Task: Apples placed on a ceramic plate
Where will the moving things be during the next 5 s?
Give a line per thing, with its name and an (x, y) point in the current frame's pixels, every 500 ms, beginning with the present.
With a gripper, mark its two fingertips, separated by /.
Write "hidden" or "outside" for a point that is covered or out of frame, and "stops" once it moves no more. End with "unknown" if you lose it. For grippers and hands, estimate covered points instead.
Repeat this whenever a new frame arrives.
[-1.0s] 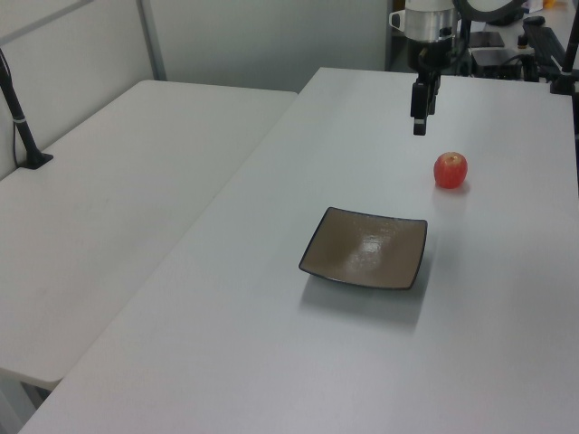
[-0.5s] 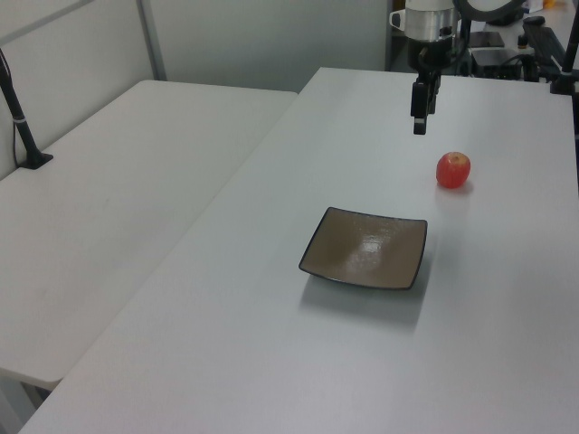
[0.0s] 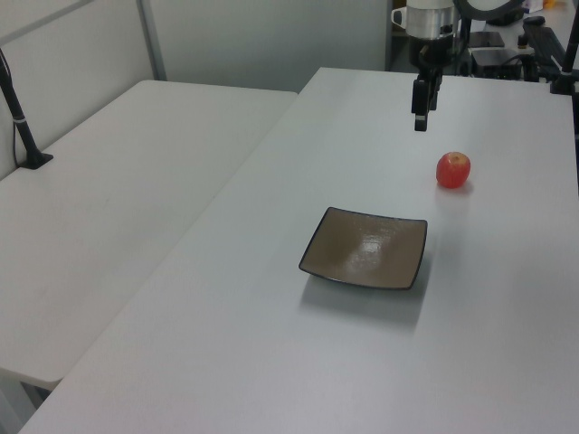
red apple: (453, 170) (453, 170) (453, 170) (453, 170) (453, 170) (453, 170) (451, 170) (447, 167) (434, 160) (402, 163) (382, 192)
gripper: (430, 111)/(421, 130) (440, 100)/(430, 119) (453, 92)/(444, 111) (462, 100)/(453, 120) (458, 121)/(451, 143) (459, 139)/(454, 161) (462, 152)/(458, 174) (459, 157)/(456, 173) (446, 146)/(443, 162) (414, 150)/(408, 166) (397, 181)/(390, 199)

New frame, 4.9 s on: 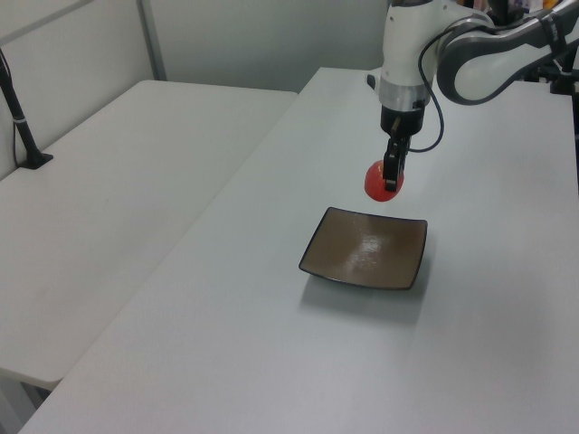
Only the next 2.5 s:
red apple: (384, 181) (378, 220) (373, 231) (370, 239) stops
gripper: (398, 171)/(391, 189) (391, 208)/(385, 229) (388, 207)/(379, 235) (392, 181)/(380, 207) (418, 129)/(408, 154) (427, 103)/(413, 119)

